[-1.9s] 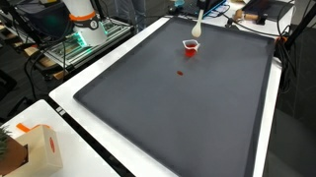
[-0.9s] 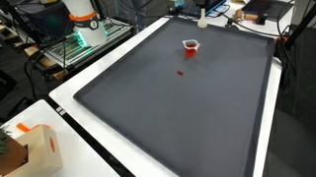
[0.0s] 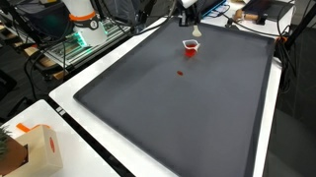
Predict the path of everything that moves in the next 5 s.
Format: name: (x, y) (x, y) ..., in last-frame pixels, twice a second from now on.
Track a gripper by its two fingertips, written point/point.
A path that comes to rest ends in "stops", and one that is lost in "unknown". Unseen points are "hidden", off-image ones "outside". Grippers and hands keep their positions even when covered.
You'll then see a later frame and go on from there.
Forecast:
white plastic spoon: (196, 30) (193, 35) (192, 40) (192, 41) (194, 38) (192, 34) (190, 30) (188, 27) (186, 26) (186, 25) (189, 28)
gripper: (193, 25)/(194, 21) (190, 33)/(191, 30) (189, 38)/(189, 35) (188, 38)/(189, 35) (191, 35)/(192, 32) (191, 28)/(193, 25) (189, 21)/(191, 19) (189, 14)/(190, 12) (188, 12)/(189, 10) (187, 12)/(189, 10) (192, 12)/(193, 10)

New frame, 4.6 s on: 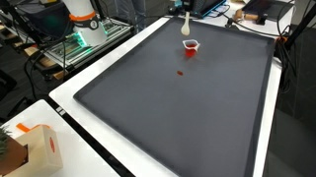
white plastic spoon: (186, 25) (189, 29) (192, 32) (191, 36) (191, 39) (191, 42) (192, 42) (193, 42) (194, 42) (192, 43) (191, 44)
gripper: (187, 11)/(189, 10) (192, 13)/(193, 11) (193, 22)/(193, 20) (191, 27)/(192, 26) (191, 29)/(192, 28) (191, 32)/(192, 30) (192, 32)/(193, 30) (192, 33)/(193, 31) (192, 34)/(193, 32) (190, 36)/(191, 34) (187, 39)/(188, 37)

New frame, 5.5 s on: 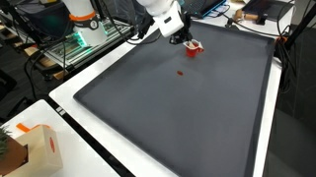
white plastic spoon: (191, 44) (192, 45) (194, 45) (192, 46) (194, 47) (196, 46) (197, 47) (196, 46) (196, 46) (196, 45) (200, 39)
gripper: (186, 41)/(188, 38) (188, 41)/(189, 38) (188, 41)/(189, 38) (185, 42)/(186, 39) (184, 44)/(185, 41) (187, 44)/(188, 41) (187, 45)/(188, 42) (185, 46)/(186, 43) (184, 47)/(186, 44) (185, 46)/(187, 43) (189, 41)/(190, 39)

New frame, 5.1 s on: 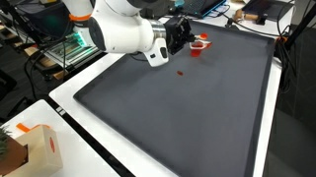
white plastic spoon: (201, 37) (204, 23) (204, 4) (193, 9) (181, 14) (172, 21) (169, 32) (170, 34) (175, 25) (181, 17) (182, 14)
gripper: (190, 39)/(191, 37) (193, 26)/(194, 23) (191, 8)/(192, 4) outside (169, 1)/outside (162, 15)/(163, 12) (163, 25)/(165, 22) (165, 27)/(167, 24) (173, 14)/(174, 11) outside outside

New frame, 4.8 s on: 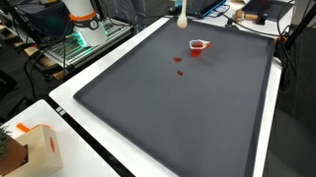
white plastic spoon: (183, 13) (181, 16) (184, 21) (184, 31) (184, 41) (183, 49) (184, 52) (184, 53) (184, 53) (186, 51) (184, 47)
gripper: outside outside outside/(191, 1) (191, 12)/(192, 14) (192, 25)/(193, 26) (191, 34)/(192, 36) (192, 38)/(192, 39) (192, 38)/(193, 40) (191, 38)/(192, 39) (194, 37)/(195, 37) (189, 34)/(191, 33)

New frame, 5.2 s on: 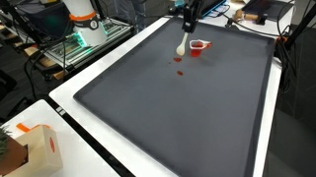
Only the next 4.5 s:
white plastic spoon: (182, 45) (183, 39) (184, 36) (183, 35) (183, 36) (183, 39) (183, 42) (182, 43) stops
gripper: (187, 32)/(188, 31) (185, 30)/(186, 28) (184, 29)/(185, 26) (183, 29)/(183, 26) (180, 33)/(179, 31) (180, 39)/(180, 37) stops

